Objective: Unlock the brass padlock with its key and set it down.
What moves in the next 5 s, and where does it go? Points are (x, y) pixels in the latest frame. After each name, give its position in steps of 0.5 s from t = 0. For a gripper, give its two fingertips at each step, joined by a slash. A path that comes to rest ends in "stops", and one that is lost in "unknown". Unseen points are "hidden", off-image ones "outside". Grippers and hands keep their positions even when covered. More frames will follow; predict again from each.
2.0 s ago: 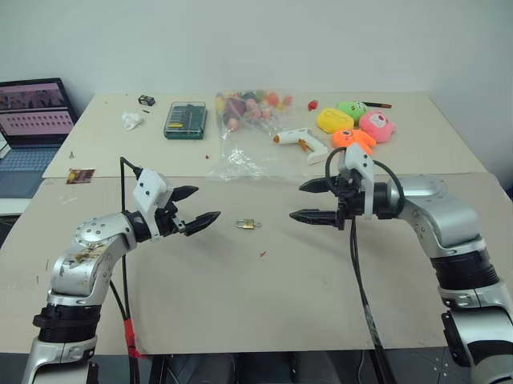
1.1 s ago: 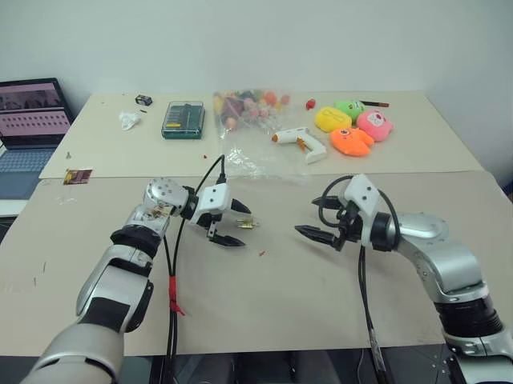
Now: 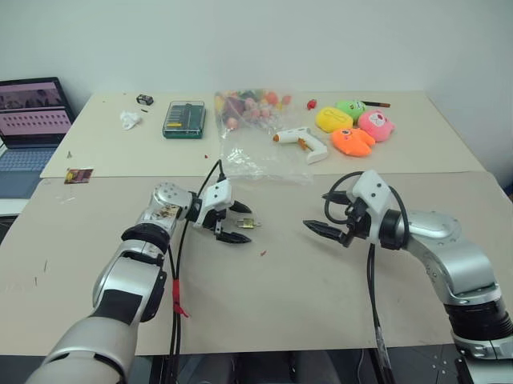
brass padlock: (245, 223) (247, 222) (254, 225) (256, 226) (252, 238) (259, 242) (261, 238) (261, 233) (273, 217) (275, 226) (270, 239)
small silver key: (257, 224) (259, 224) (266, 225) (269, 226) (267, 236) (273, 242) (275, 237) (276, 232) (287, 218) (289, 226) (285, 239)
left gripper: (252, 212)/(252, 241) (252, 215)/(252, 237) (258, 219)/(257, 230) (261, 218)/(259, 231) (258, 230)/(255, 242) (265, 235)/(261, 248) (266, 230)/(264, 243) (267, 225)/(264, 237) (279, 211)/(277, 219) (280, 218)/(278, 230) (276, 231)/(273, 243)
right gripper: (321, 197)/(302, 222) (325, 195)/(305, 221) (329, 199)/(308, 222) (329, 213)/(312, 227) (290, 218)/(274, 240) (284, 225)/(270, 244) (280, 229)/(271, 238) (277, 233)/(274, 236) (268, 230)/(265, 233) (290, 250)/(287, 257) (297, 222)/(289, 238)

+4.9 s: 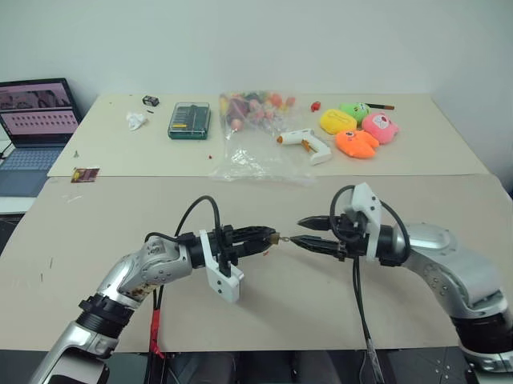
right gripper: (297, 222)/(289, 238) (293, 222)/(286, 237) (303, 233)/(297, 247) (293, 231)/(285, 245) (287, 232)/(280, 245) (282, 241)/(280, 246) (280, 243)/(278, 246) (282, 235)/(281, 238) (283, 233)/(278, 243) (281, 234)/(273, 249) (281, 234)/(273, 246)

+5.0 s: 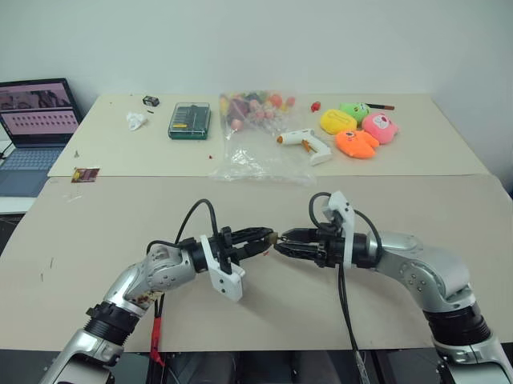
brass padlock: (269, 238) (269, 238) (267, 236) (266, 234) (269, 235) (273, 242) (273, 244) (273, 246) (271, 250) (274, 246) (277, 241)
small silver key: (283, 238) (283, 238) (282, 236) (281, 235) (286, 236) (290, 242) (291, 245) (290, 246) (289, 252) (292, 247) (294, 243)
left gripper: (273, 230)/(271, 244) (273, 230)/(271, 244) (273, 228)/(270, 243) (243, 224)/(245, 254) (238, 219)/(250, 251) (257, 240)/(260, 248) (265, 255)/(265, 258) (266, 252)/(267, 255) (268, 249)/(267, 254) (270, 247)/(271, 250) (270, 247)/(272, 250)
right gripper: (281, 234)/(273, 246) (276, 232)/(269, 245) (272, 232)/(268, 241) (272, 231)/(268, 239) (275, 232)/(271, 240) (278, 239)/(274, 247) (279, 242)/(275, 250) (278, 243)/(274, 252) (278, 248)/(273, 257) (281, 244)/(276, 252) (283, 241)/(278, 249)

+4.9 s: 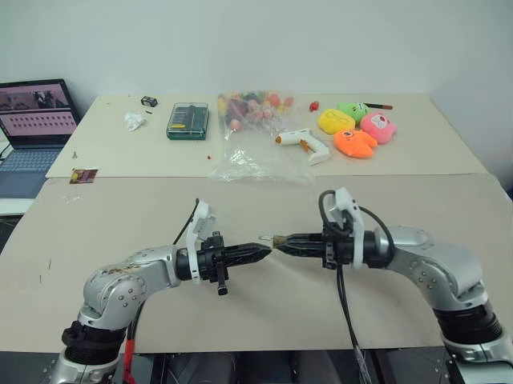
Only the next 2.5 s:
brass padlock: (275, 240) (287, 247) (289, 243) (288, 243) (297, 260) (295, 259)
small silver key: (292, 242) (303, 250) (305, 247) (303, 244) (310, 260) (308, 258)
left gripper: (271, 248)/(272, 250) (268, 245)/(271, 250) (252, 229)/(259, 249) (236, 214)/(252, 252) (242, 220)/(260, 257) (229, 208)/(244, 243)
right gripper: (281, 239)/(276, 247) (293, 247)/(288, 254) (295, 243)/(291, 250) (294, 243)/(290, 249) (330, 250)/(326, 263) (358, 230)/(356, 258)

